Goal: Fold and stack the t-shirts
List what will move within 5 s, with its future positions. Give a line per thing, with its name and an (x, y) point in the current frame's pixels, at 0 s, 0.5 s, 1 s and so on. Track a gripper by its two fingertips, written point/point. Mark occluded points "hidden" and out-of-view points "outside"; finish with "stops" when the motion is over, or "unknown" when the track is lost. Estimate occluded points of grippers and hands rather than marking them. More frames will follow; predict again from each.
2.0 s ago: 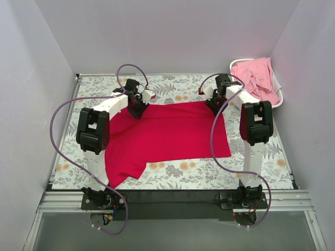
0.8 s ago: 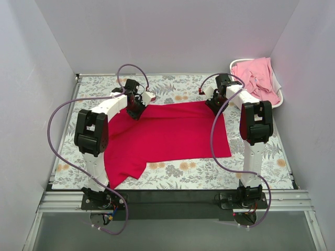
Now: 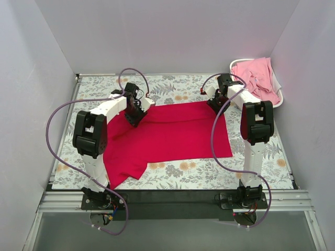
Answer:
robot's left gripper: (135, 125)/(137, 127) (115, 116)/(120, 118) (112, 132)/(119, 134) (113, 133)/(119, 134) (113, 133)/(119, 133) (113, 135)/(119, 136) (113, 136)/(119, 137) (111, 136)/(117, 137) (112, 135)/(113, 135) (111, 139)/(112, 139) (110, 141)/(113, 141)
robot's right gripper: (218, 116)/(221, 112) (215, 116)/(218, 113) (161, 95)/(165, 88) (137, 114)/(141, 109) (130, 114)/(133, 109) (128, 119)/(131, 115) (130, 117)/(130, 117) (130, 118)/(130, 118) (130, 118)/(130, 118) (132, 117)/(132, 117) (134, 125)/(134, 124)

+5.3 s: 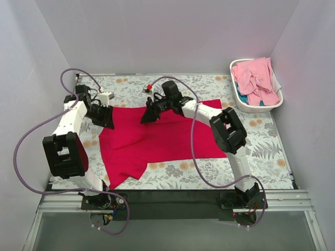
red t-shirt: (161, 136) (161, 136) (160, 136) (159, 131) (158, 127) (158, 124) stops
robot's left gripper: (111, 127)/(114, 128) (111, 116)/(115, 115) (108, 113)/(113, 112) (108, 101)/(112, 100) (106, 105)/(113, 103) (113, 139)/(119, 138) (114, 143)/(120, 142) (110, 132)/(116, 132) (110, 136)/(117, 136) (108, 135)/(113, 137) (106, 147)/(110, 153)
robot's right gripper: (141, 122)/(141, 119) (193, 95)/(194, 95) (210, 103)/(211, 102) (211, 95)/(213, 94) (199, 94)/(205, 88) (203, 134)/(209, 128) (210, 132)/(216, 126) (217, 150)/(221, 143) (219, 149)/(222, 144) (222, 145)/(222, 145) (223, 143)/(223, 143)

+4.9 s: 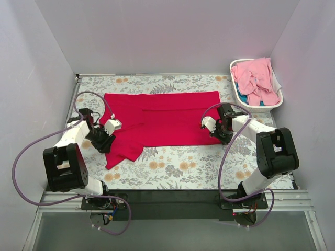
red t-shirt: (158, 124) (158, 124) (159, 125) (161, 124) (162, 118) (163, 116) (163, 115) (163, 115) (163, 115) (163, 115) (164, 117)
robot's left gripper: (106, 147)/(110, 152) (107, 150)/(110, 155) (106, 154)/(107, 155) (104, 141)/(105, 142) (105, 122)/(106, 123) (107, 116)/(108, 117) (109, 115)/(110, 116) (109, 116)/(110, 117) (105, 116)/(108, 116) (104, 132)/(109, 132) (106, 139)/(108, 139)
robot's right gripper: (223, 143)/(223, 143) (223, 143)/(223, 143) (225, 145)/(225, 145) (229, 137)/(229, 137) (226, 120)/(226, 120) (223, 114)/(223, 114) (223, 115)/(223, 115) (223, 114)/(223, 114) (221, 108)/(225, 102) (219, 122)/(222, 119) (220, 127)/(224, 124)

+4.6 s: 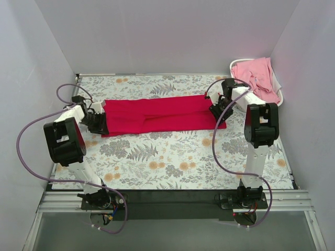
robot's left gripper: (105, 134)/(109, 134) (106, 141)/(109, 141) (109, 132)/(113, 130) (110, 137)/(114, 133) (110, 138)/(114, 134) (110, 138)/(114, 134) (110, 138)/(114, 133) (110, 138)/(115, 133) (108, 140)/(113, 135) (108, 138)/(112, 134) (108, 135)/(110, 133)
robot's right gripper: (218, 125)/(222, 122) (222, 128)/(225, 125) (179, 111)/(184, 108) (141, 131)/(146, 130) (138, 137)/(143, 137) (136, 140)/(140, 141) (138, 140)/(138, 140) (138, 136)/(138, 136) (137, 134)/(137, 134) stops

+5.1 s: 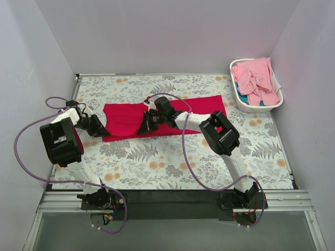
robot's left gripper: (109, 135)/(110, 134) (109, 129)/(109, 129) (107, 128)/(110, 125) (108, 137)/(111, 134) (108, 137)/(111, 134) (108, 137)/(111, 134) (108, 137)/(111, 134) (107, 138)/(111, 134) (107, 138)/(110, 135) (108, 134)/(109, 134) (105, 114)/(106, 114)
robot's right gripper: (137, 133)/(137, 133) (137, 131)/(137, 131) (137, 125)/(137, 125) (139, 138)/(142, 138) (137, 137)/(141, 137) (137, 136)/(140, 137) (138, 137)/(138, 137) (137, 135)/(137, 135) (137, 135)/(137, 135) (137, 135)/(137, 135) (137, 120)/(137, 120)

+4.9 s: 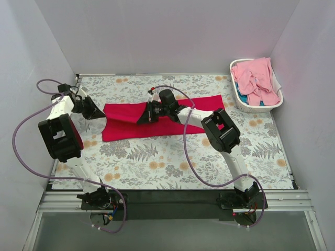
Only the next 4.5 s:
red t-shirt: (164, 118) (164, 118) (164, 118) (164, 118) (164, 118) (164, 118) (164, 118) (164, 119) (160, 122) (158, 124)
robot's left gripper: (105, 116)/(105, 115) (108, 106)/(108, 106) (111, 114)/(111, 113) (110, 120)/(111, 120) (109, 126)/(111, 125) (116, 114)/(118, 112) (126, 123)/(127, 122) (123, 118)/(124, 117) (124, 94)/(125, 94) (120, 92)/(120, 92)
robot's right gripper: (137, 123)/(137, 123) (138, 117)/(138, 117) (139, 118)/(139, 118) (142, 125)/(142, 125) (141, 128)/(144, 129) (148, 112)/(148, 112) (195, 102)/(195, 102) (201, 121)/(201, 121) (186, 138)/(186, 138) (194, 130)/(194, 130)

